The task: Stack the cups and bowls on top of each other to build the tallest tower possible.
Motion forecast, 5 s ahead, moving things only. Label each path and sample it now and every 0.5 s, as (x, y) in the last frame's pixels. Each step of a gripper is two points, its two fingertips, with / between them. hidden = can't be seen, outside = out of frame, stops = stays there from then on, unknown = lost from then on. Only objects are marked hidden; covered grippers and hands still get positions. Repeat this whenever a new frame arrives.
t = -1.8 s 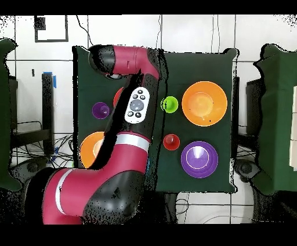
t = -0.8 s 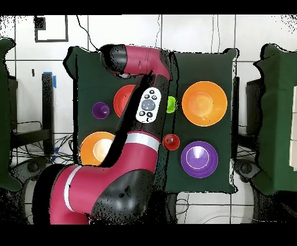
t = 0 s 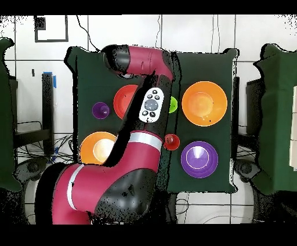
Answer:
gripper: (142, 64)/(142, 64) (143, 65)/(143, 65) (144, 65)/(144, 65) (144, 64)/(144, 64) (140, 62)/(148, 66) (140, 62)/(148, 66) (140, 58)/(148, 62) (140, 59)/(149, 63) (144, 69)/(152, 74) (153, 78)/(161, 83) (161, 84)/(169, 89)

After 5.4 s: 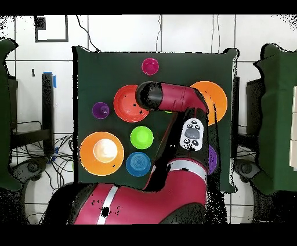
green cup: (169, 104) hidden hidden hidden hidden hidden hidden hidden hidden (157, 88) (155, 78)
gripper: (161, 91)/(169, 95) (160, 98)/(168, 101) (162, 101)/(170, 104) (165, 104)/(165, 104) (162, 103)/(162, 103) (161, 98)/(161, 98) (155, 89)/(155, 89) (150, 86)/(150, 86) (149, 87)/(149, 87) (150, 85)/(150, 85) (146, 73)/(146, 73)

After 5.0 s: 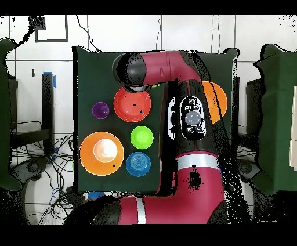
green cup: (155, 78) (154, 67) (153, 56) (153, 56) (153, 60) (153, 63) (153, 65) (152, 63) stops
gripper: (147, 75)/(147, 75) (145, 62)/(145, 62) (144, 50)/(144, 50) (145, 50)/(145, 50) (145, 56)/(145, 56) (144, 60)/(144, 60) (144, 61)/(144, 61) (142, 60)/(142, 60) (136, 57)/(146, 60) (133, 57)/(143, 59) (133, 55)/(143, 57)

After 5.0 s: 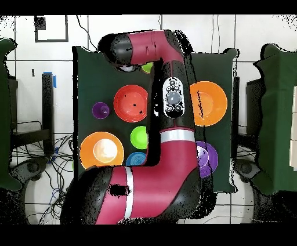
gripper: (133, 55)/(143, 57) (135, 67)/(144, 69) (137, 85)/(147, 87) (139, 95)/(148, 96) (142, 107)/(151, 108) (142, 118)/(151, 119) (148, 124)/(157, 126) (152, 126)/(161, 128) (152, 125)/(161, 127) (150, 123)/(158, 125) (146, 121)/(155, 123)

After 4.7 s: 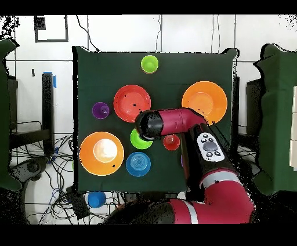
gripper: (148, 122)/(157, 124) (146, 121)/(154, 122) (148, 119)/(156, 121) (153, 121)/(161, 123) (156, 126)/(165, 127) (151, 130)/(160, 130) (144, 131)/(153, 130) (140, 130)/(149, 128) (139, 130)/(148, 128) (143, 132)/(151, 129) (146, 134)/(154, 131)

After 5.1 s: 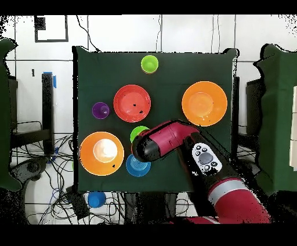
small green bowl: (142, 137) (142, 137) (142, 142) (143, 146) (143, 141) (147, 135) (150, 129) (147, 128) (142, 123) (140, 117) (141, 105)
gripper: (146, 135)/(154, 132) (146, 140)/(154, 137) (147, 145)/(154, 142) (150, 144)/(153, 143) (152, 141)/(153, 141) (157, 137)/(157, 137) (161, 133)/(161, 133) (157, 131)/(157, 131) (151, 128)/(151, 128) (149, 121)/(149, 121) (150, 108)/(150, 108)

